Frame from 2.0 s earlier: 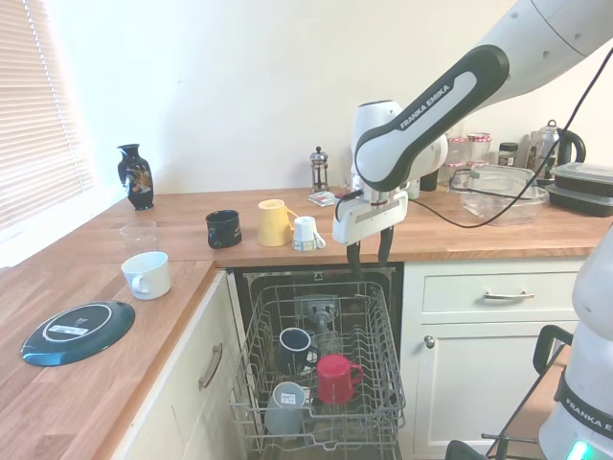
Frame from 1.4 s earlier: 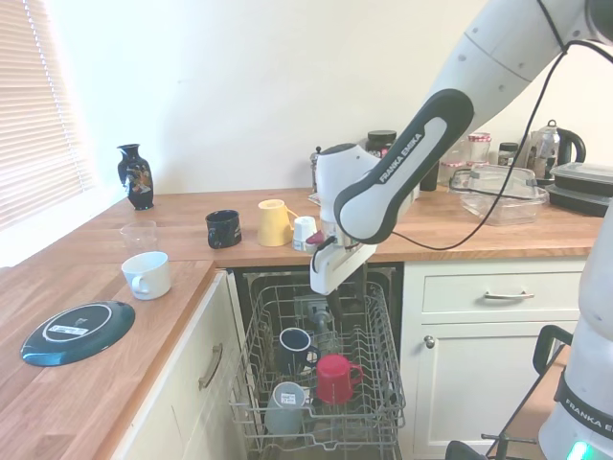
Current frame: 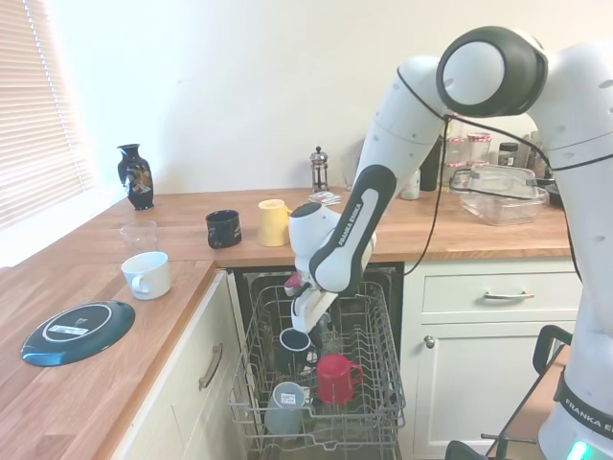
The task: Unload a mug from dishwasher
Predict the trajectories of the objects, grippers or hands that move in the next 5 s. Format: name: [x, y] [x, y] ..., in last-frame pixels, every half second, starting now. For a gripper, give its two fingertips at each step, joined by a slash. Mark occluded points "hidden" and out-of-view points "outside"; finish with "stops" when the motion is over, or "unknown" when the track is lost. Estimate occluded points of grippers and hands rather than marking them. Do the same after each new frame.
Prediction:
dark blue mug: [296, 352] [296, 352] [296, 352] [296, 352] [294, 354] [294, 354] [292, 353] [291, 352] [292, 344] [293, 330] [299, 314]
robot gripper: [315, 356]/[329, 331] [300, 372]/[317, 344] [299, 375]/[316, 348] [294, 380]/[311, 352] [292, 384]/[309, 357] [292, 376]/[309, 353] [295, 372]/[306, 356] [292, 370]/[304, 356] [294, 362]/[305, 348] [298, 349]/[308, 336] [304, 333]/[315, 320]

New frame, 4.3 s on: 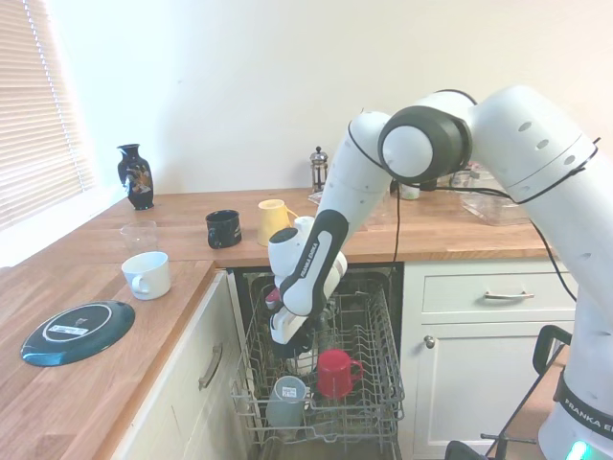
dark blue mug: [292, 336] [295, 321] [305, 303] [314, 283] [330, 260] [346, 244] [353, 234] [351, 230] [350, 232] stops
robot gripper: [296, 356]/[306, 342] [300, 340]/[311, 327] [309, 322]/[320, 309] [319, 301]/[330, 289] [335, 279]/[347, 268] [352, 262]/[365, 253] [359, 251]/[371, 243] [356, 246]/[369, 239] [354, 247]/[366, 239] [351, 245]/[365, 238] [346, 246]/[365, 238]

